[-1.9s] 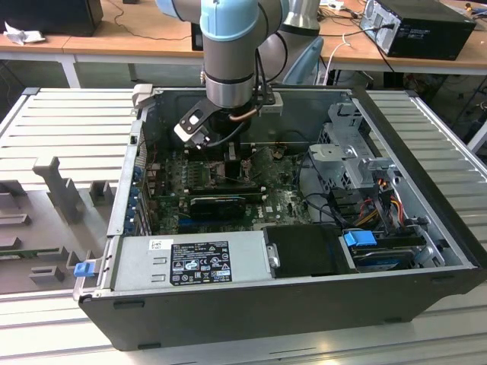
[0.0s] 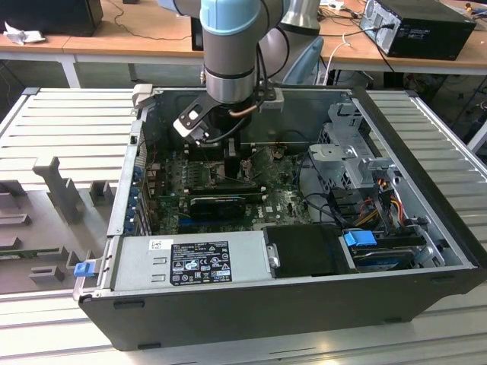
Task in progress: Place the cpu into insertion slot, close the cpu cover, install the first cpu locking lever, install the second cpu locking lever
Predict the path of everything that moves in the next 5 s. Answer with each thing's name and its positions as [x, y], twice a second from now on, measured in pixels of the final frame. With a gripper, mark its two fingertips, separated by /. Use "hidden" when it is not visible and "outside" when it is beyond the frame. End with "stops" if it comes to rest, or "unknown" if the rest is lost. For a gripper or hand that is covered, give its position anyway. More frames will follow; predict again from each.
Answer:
gripper: [231, 181]/[229, 163] [231, 177]/[229, 159] [231, 173]/[230, 162] [230, 168]/[230, 166] [230, 166]/[230, 166] [230, 164]/[230, 163] [230, 162]/[230, 162] [231, 162]/[231, 162] [237, 163]/[237, 162] stops

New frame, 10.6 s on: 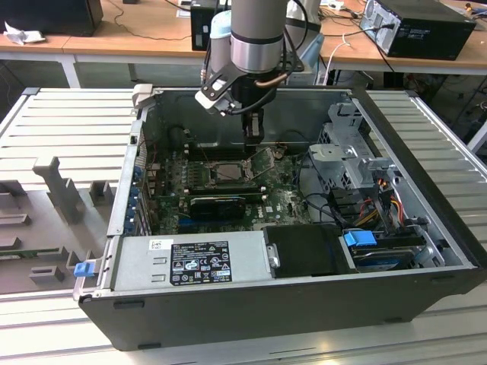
gripper: [249, 154]/[249, 154] [253, 154]/[253, 154] [257, 154]/[257, 154] [263, 154]/[263, 154] [267, 154]/[267, 153] [276, 154]/[276, 154] [283, 157]/[283, 156] [280, 159]/[280, 159] [276, 159]/[276, 159] [274, 159]/[274, 159] [272, 159]/[271, 159]

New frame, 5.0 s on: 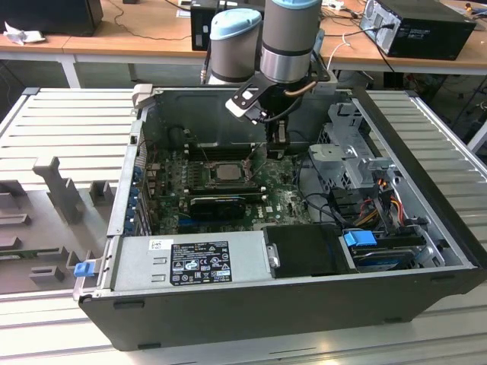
gripper: [272, 159]/[271, 159] [270, 159]/[270, 159] [267, 159]/[267, 159] [266, 159]/[266, 159] [265, 159]/[265, 159] [264, 159]/[264, 159] [263, 159]/[263, 159] [263, 159]/[263, 159] stops

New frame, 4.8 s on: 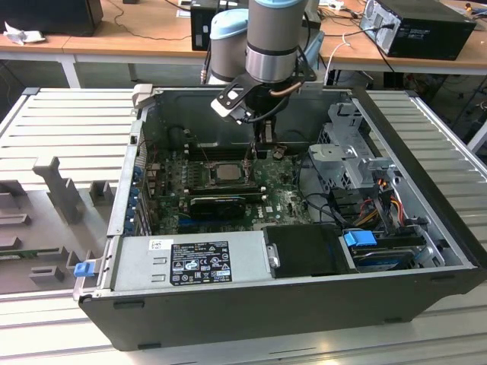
metal CPU socket cover: [250, 158] [249, 158] [248, 158] [247, 158] [244, 160] [232, 170] stops
gripper: [260, 159]/[260, 159] [259, 159]/[259, 159] [258, 159]/[258, 159] [256, 159]/[256, 159] [255, 159]/[255, 159] [253, 160]/[253, 159] [250, 160]/[250, 160] [245, 164]/[245, 164] [235, 165]/[235, 165] [232, 165]/[232, 165] [230, 165]/[230, 165]

